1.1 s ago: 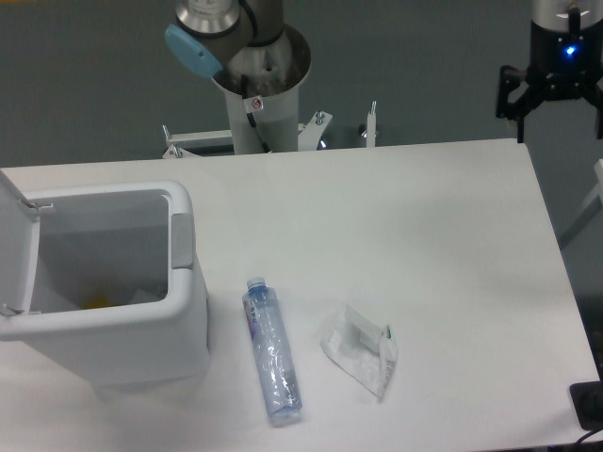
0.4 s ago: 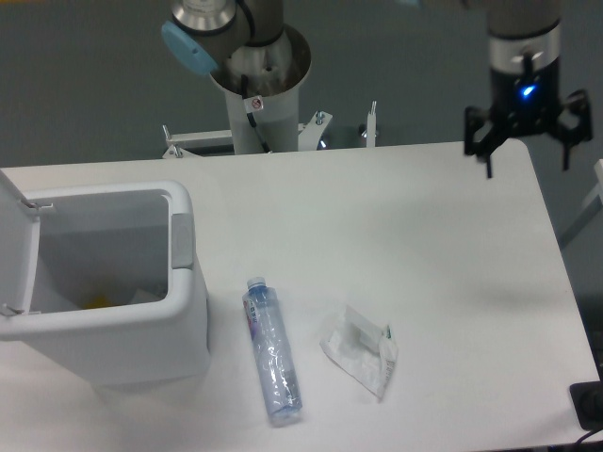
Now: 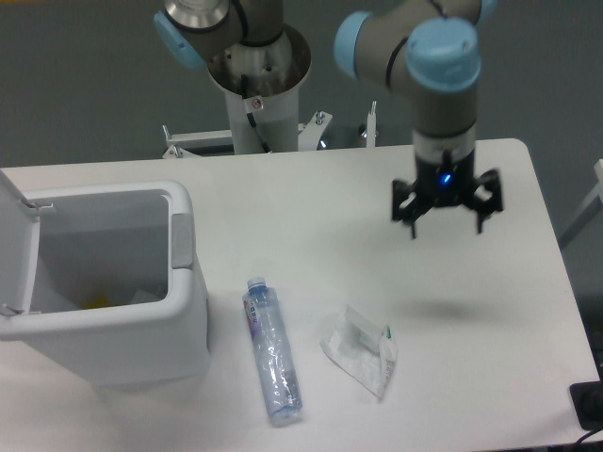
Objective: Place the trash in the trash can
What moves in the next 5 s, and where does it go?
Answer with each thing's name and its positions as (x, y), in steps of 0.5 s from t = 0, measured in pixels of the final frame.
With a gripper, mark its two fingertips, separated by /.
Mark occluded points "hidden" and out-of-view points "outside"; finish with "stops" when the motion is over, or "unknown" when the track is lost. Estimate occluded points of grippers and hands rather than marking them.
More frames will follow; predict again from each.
clear plastic wrapper: (362, 350) (362, 350) (362, 350) (370, 348) (377, 347) (359, 335) (219, 283) (104, 259) (114, 275) (124, 291) (125, 293)
gripper: (486, 215)/(426, 221) (414, 285)/(363, 291) (394, 314)/(346, 323) (380, 325)/(359, 329) (385, 318)/(385, 318) (388, 323)/(388, 323) (273, 257)/(273, 257) (80, 229)/(65, 225) (118, 223)/(36, 200) (336, 285)/(267, 290) (360, 372)/(300, 384)

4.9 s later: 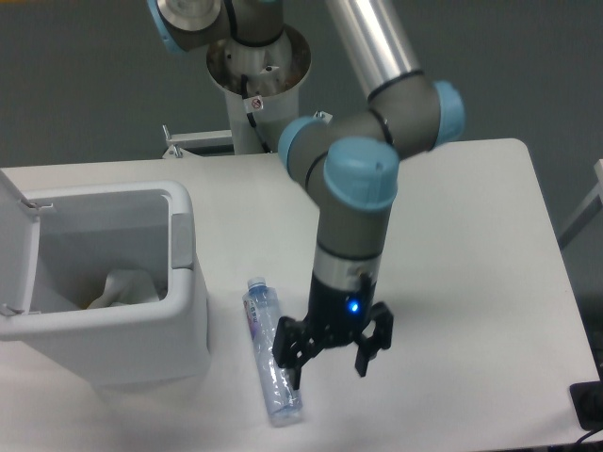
clear plastic water bottle: (272, 351) (272, 351) (272, 351) (273, 352) (278, 349) (322, 366) (324, 331) (166, 290) (100, 280) (148, 294) (148, 294)
gripper: (367, 367)/(306, 380) (313, 388)/(258, 393) (306, 390)/(253, 393) (305, 389)/(262, 393) (297, 392)/(272, 394) (351, 415)/(318, 418) (369, 365)/(326, 366) (189, 333)/(141, 326) (116, 331)/(32, 311) (348, 325)/(255, 325) (534, 288)/(444, 306)

